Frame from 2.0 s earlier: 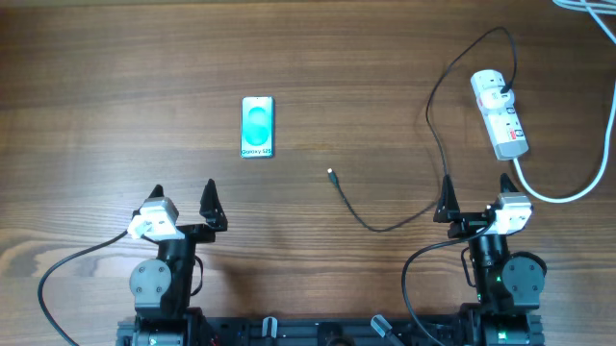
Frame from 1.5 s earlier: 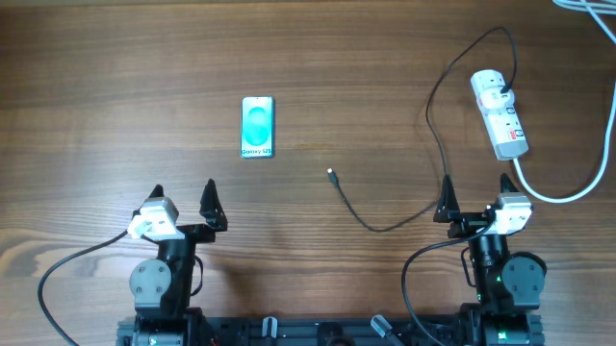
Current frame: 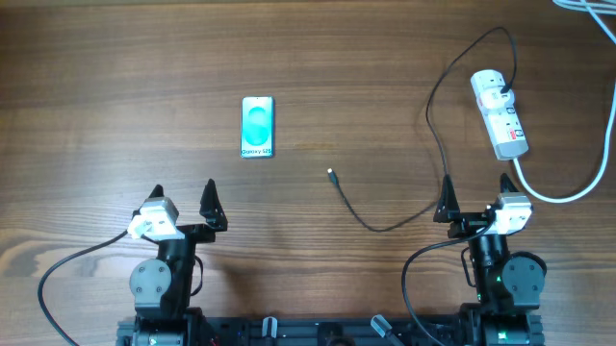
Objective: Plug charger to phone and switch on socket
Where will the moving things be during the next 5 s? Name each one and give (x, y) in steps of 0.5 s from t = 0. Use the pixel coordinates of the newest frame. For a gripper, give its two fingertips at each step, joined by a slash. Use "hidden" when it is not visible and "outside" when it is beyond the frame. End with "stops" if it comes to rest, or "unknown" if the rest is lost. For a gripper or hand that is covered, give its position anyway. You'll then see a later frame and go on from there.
Galaxy phone with turquoise screen: (257, 127) (257, 127) (257, 127) (257, 127) (257, 127) (257, 127) (257, 127) (257, 127) (259, 128) (243, 147) (224, 164)
robot's left gripper: (161, 186)/(209, 181) (161, 186)/(209, 181) (161, 186)/(209, 181) (156, 176)/(212, 178) (183, 114)/(231, 100) (244, 107)/(251, 106) (234, 128)/(275, 120) (245, 145)/(285, 139) (241, 134)/(280, 127) (245, 147)/(270, 142) (238, 155)/(280, 149)

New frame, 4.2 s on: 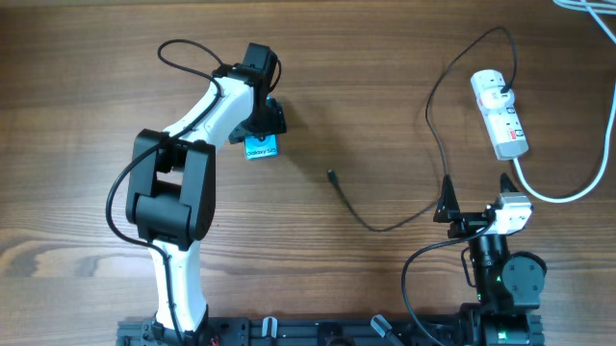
Galaxy phone with turquoise screen: (259, 128) (233, 161) (218, 166) (203, 172) (191, 177) (191, 177) (191, 180) (194, 185) (200, 189) stops
robot's left gripper: (244, 135)/(276, 129) (245, 162)/(273, 157) (223, 140)/(266, 141) (175, 151)/(218, 148) (182, 150)/(223, 149) (184, 142)/(224, 148) (196, 157)/(232, 167) (185, 166)/(223, 177) (183, 160)/(224, 162) (185, 180)/(226, 173) (190, 183)/(232, 174)

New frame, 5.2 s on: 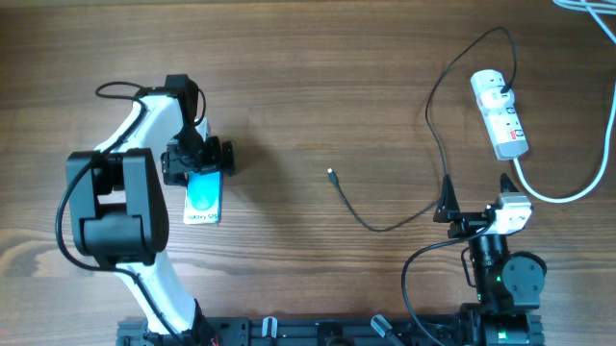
Galaxy phone with turquoise screen: (204, 191) (212, 193) (221, 196) (227, 199) (230, 202) (232, 197) (242, 178) (244, 178) (245, 179) (245, 175) (245, 172)
robot's left gripper: (190, 187)/(232, 178) (193, 186)/(234, 178) (216, 184)/(258, 183) (215, 182)/(258, 183) (217, 189)/(260, 192) (223, 178)/(253, 180) (223, 174)/(265, 171) (229, 176)/(266, 173) (224, 171)/(268, 168) (229, 179)/(263, 177) (231, 167)/(261, 163)

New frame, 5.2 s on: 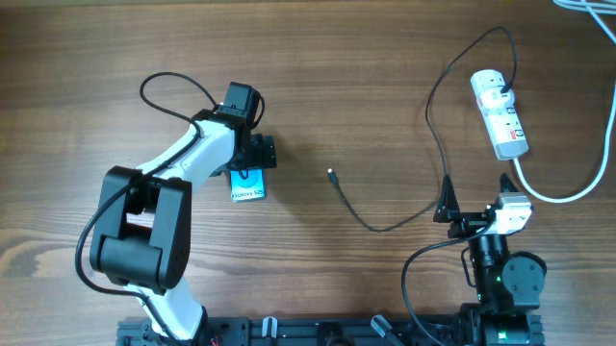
Galaxy phone with turquoise screen: (245, 170) (245, 170) (245, 170) (243, 171) (246, 171) (251, 170) (255, 170) (255, 170) (255, 169) (253, 161) (253, 135)
robot's left gripper: (224, 166)/(266, 161) (222, 154)/(265, 147) (224, 168)/(262, 159) (228, 166)/(257, 160) (229, 166)/(256, 160) (237, 164)/(260, 155) (244, 166)/(266, 157) (245, 167)/(268, 158) (245, 168)/(269, 157) (245, 166)/(275, 151) (268, 115)/(274, 109)
robot's right gripper: (447, 176)/(500, 175) (447, 176)/(500, 175) (447, 176)/(500, 175) (447, 176)/(500, 175) (440, 164)/(492, 157) (352, 139)/(381, 135) (249, 189)/(274, 179) (258, 174)/(268, 175) (257, 183)/(261, 183) (252, 175)/(253, 175) (249, 152)/(250, 152)

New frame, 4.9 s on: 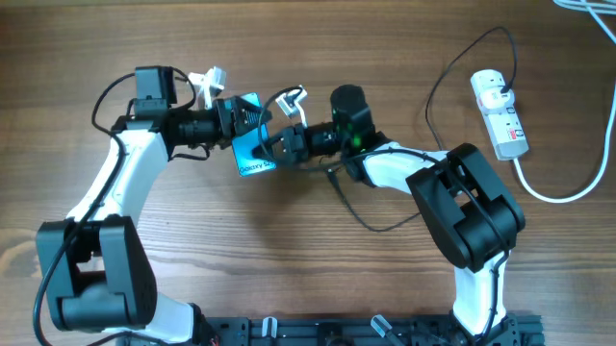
Galaxy phone with turquoise screen: (250, 135) (263, 135) (265, 131) (265, 125) (265, 122) (262, 125) (237, 164) (240, 177) stops
robot's left gripper: (258, 125)/(271, 115) (274, 115)/(275, 112) (274, 119)/(275, 115) (275, 121)/(276, 117) (275, 119)/(275, 117) (275, 117)/(275, 117) (237, 162)/(239, 161) (239, 174)/(241, 174) (233, 176)/(241, 173) (241, 173)/(241, 173) (243, 175)/(248, 173)
robot's right gripper: (253, 154)/(253, 154) (268, 157)/(268, 157) (273, 154)/(273, 154) (270, 145)/(270, 146) (271, 145)/(270, 145) (274, 140)/(274, 147) (275, 151)/(284, 158) (288, 148)/(309, 151) stops

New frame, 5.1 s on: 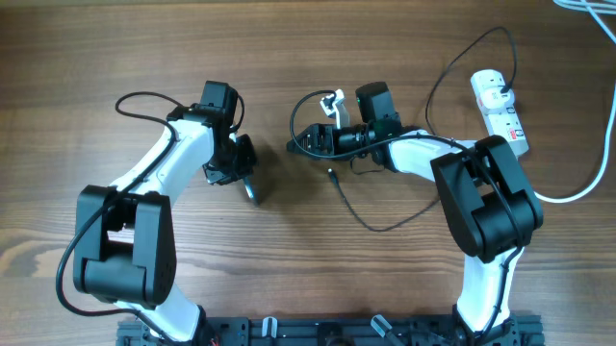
Galaxy phone with turquoise screen: (244, 175) (243, 174) (243, 174) (250, 145) (255, 120) (255, 113) stops
black charger cable: (434, 135) (434, 135) (434, 135) (434, 135) (434, 135) (434, 135) (449, 126) (452, 123) stops
robot's left gripper: (243, 175)/(248, 173) (242, 176)/(249, 173) (243, 174)/(245, 173) (255, 153)/(256, 153) (259, 113)/(260, 113) stops
robot's right gripper: (289, 147)/(310, 149) (289, 147)/(310, 149) (289, 147)/(310, 149) (289, 147)/(310, 149) (312, 161)/(334, 167) (329, 198)/(350, 193) (376, 171)/(377, 171) (367, 157)/(409, 148) (379, 149)/(391, 148) (383, 144)/(386, 144) (382, 145)/(384, 145)

